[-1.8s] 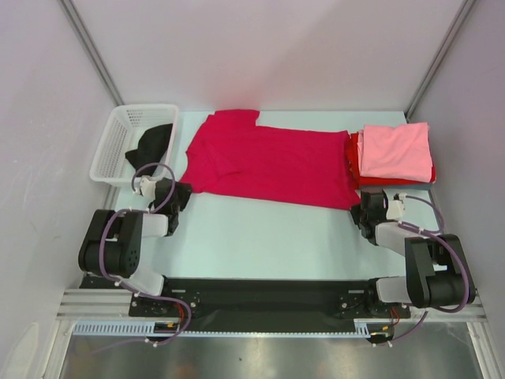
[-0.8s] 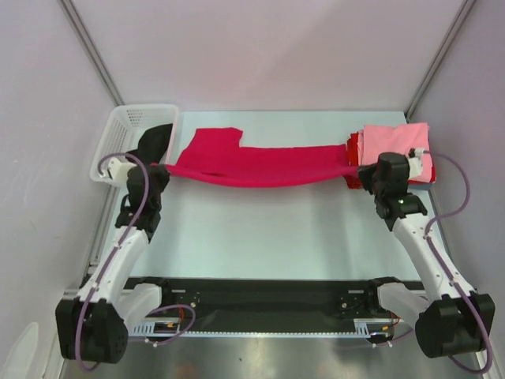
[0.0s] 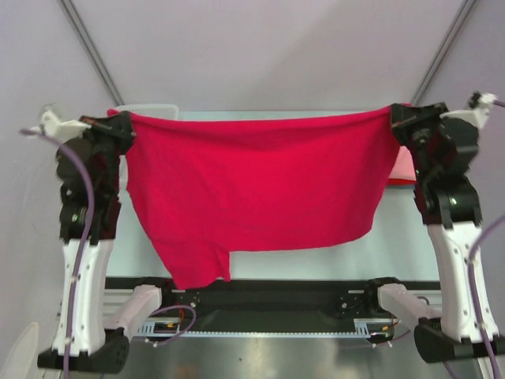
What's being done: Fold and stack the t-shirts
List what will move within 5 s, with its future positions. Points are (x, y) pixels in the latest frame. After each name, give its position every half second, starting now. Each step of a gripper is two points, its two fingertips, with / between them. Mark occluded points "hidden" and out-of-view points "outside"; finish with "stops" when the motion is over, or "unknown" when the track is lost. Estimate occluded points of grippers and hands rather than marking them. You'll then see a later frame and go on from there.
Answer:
crimson t-shirt: (254, 188) (256, 122) (261, 112) (259, 146) (256, 159) (255, 168) (255, 174) stops
robot's left gripper: (126, 111)/(126, 111) (159, 65)/(159, 65) (164, 89)/(164, 89) (180, 162)/(180, 162) (170, 188)/(170, 188) (171, 201)/(171, 201) (163, 214)/(163, 214) (158, 224)/(162, 216) (169, 209)/(174, 204) (171, 220)/(175, 213) (167, 218)/(172, 212)
robot's right gripper: (395, 105)/(395, 105) (382, 79)/(382, 79) (355, 102)/(355, 102) (341, 166)/(341, 166) (341, 184)/(341, 184) (347, 202)/(347, 202) (350, 213)/(357, 222) (351, 211)/(357, 217) (344, 201)/(344, 201) (351, 212)/(351, 212) (354, 210)/(355, 210)

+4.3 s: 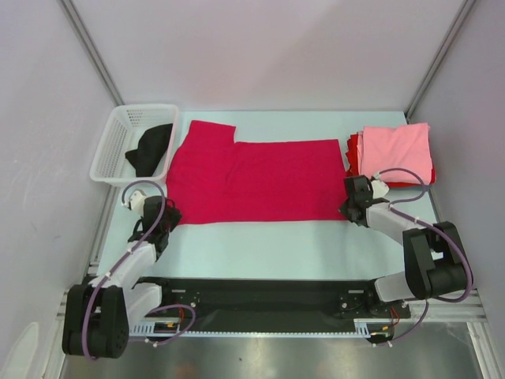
robot's left gripper: (172, 216)/(176, 210) (167, 222)/(171, 216) (176, 186)/(182, 180) (185, 133)/(195, 127) (193, 118)/(213, 107) (193, 125)/(211, 115) (189, 126)/(205, 114) (193, 130)/(206, 119) (187, 138)/(204, 129) (190, 140)/(205, 133) (194, 140)/(201, 137)
robot's right gripper: (347, 212)/(347, 212) (356, 215)/(356, 215) (344, 159)/(349, 162) (332, 136)/(341, 140) (329, 138)/(339, 141) (333, 139)/(343, 143) (333, 141)/(337, 142) (330, 140)/(335, 142) stops

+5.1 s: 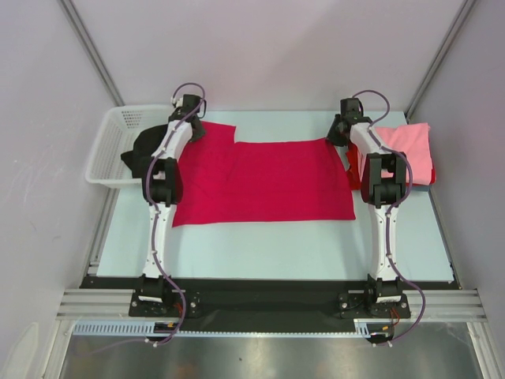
crimson t-shirt: (255, 178) (255, 178) (255, 177) (255, 178) (255, 180) (257, 185) (259, 190) (259, 192) (259, 194) stops
robot's left gripper: (197, 140)/(198, 139) (199, 140)/(199, 140) (198, 134)/(198, 134) (194, 132)/(194, 132) (192, 136)/(192, 136) (187, 144)/(187, 144) (184, 153)/(184, 153) (183, 165)/(183, 165) (185, 177)/(185, 177) (187, 189)/(187, 189) (185, 199)/(188, 197)
robot's right gripper: (327, 142)/(331, 144) (331, 145)/(331, 145) (338, 137)/(338, 137) (340, 145)/(340, 145) (341, 145)/(341, 145) (345, 150)/(345, 150) (348, 163)/(348, 163) (350, 173)/(350, 173) (349, 178)/(349, 178) (350, 185)/(351, 186) (348, 182)/(355, 186)

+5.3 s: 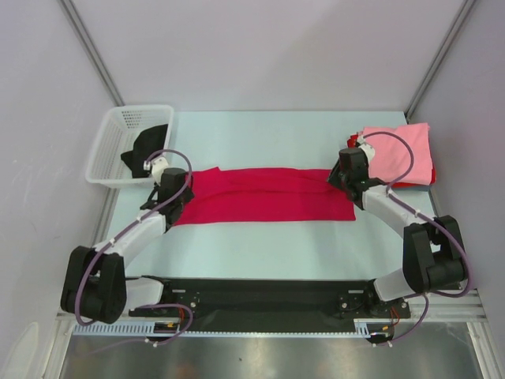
crimson t-shirt: (259, 196) (259, 196) (259, 196) (259, 196) (259, 196) (259, 196) (259, 196) (259, 193) (259, 186) (259, 182) (259, 187)
robot's left gripper: (179, 194)/(186, 189) (188, 193)/(198, 187) (183, 194)/(193, 187) (181, 194)/(195, 185) (183, 196)/(195, 188) (182, 200)/(195, 191) (184, 199)/(188, 197) (186, 185)/(186, 185) (182, 138)/(182, 138) (184, 134)/(184, 134) (184, 151)/(184, 151)
robot's right gripper: (332, 175)/(338, 179) (338, 186)/(341, 187) (347, 185)/(354, 190) (343, 187)/(352, 194) (346, 194)/(346, 194) (346, 193)/(346, 193) (345, 193)/(345, 193) (343, 178)/(343, 178) (344, 144)/(344, 144) (340, 138)/(340, 138) (340, 155)/(340, 155)

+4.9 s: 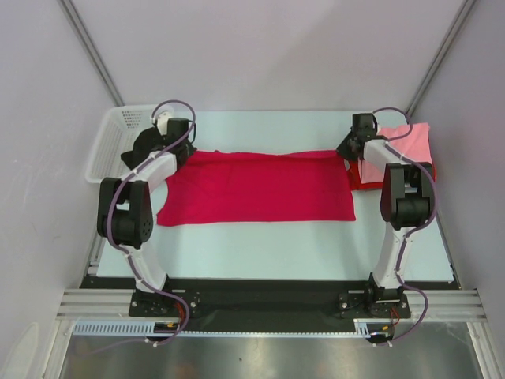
robot's left gripper: (184, 151)/(184, 151) (181, 161)/(181, 161) (180, 174)/(180, 174) (180, 180)/(180, 180) (183, 188)/(183, 188) (182, 194)/(184, 192) (174, 191)/(184, 185) (183, 195)/(186, 193) (188, 202)/(188, 202) (179, 194)/(181, 193) (177, 194)/(178, 193)
robot's right gripper: (340, 154)/(340, 154) (343, 159)/(343, 159) (344, 173)/(344, 173) (344, 180)/(344, 180) (346, 188)/(346, 188) (342, 185)/(350, 189) (287, 163)/(296, 166) (227, 165)/(234, 168) (217, 170)/(223, 172) (216, 174)/(220, 176) (216, 180)/(216, 180)

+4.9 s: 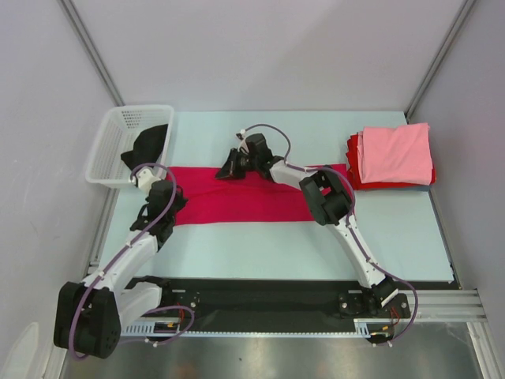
robot's left gripper: (177, 194)/(179, 193) (177, 194)/(178, 193) (176, 187)/(178, 186) (180, 178)/(182, 176) (174, 174)/(178, 170) (170, 185)/(177, 180) (171, 189)/(179, 183) (175, 188)/(175, 188) (173, 185)/(173, 185) (177, 197)/(177, 197) (185, 217)/(185, 217)
robot's right gripper: (216, 178)/(216, 178) (217, 188)/(217, 188) (221, 198)/(221, 198) (223, 204)/(229, 205) (214, 206)/(225, 206) (209, 199)/(221, 197) (209, 202)/(220, 199) (214, 201)/(216, 200) (217, 205)/(217, 205) (224, 202)/(224, 202) (226, 206)/(226, 206)

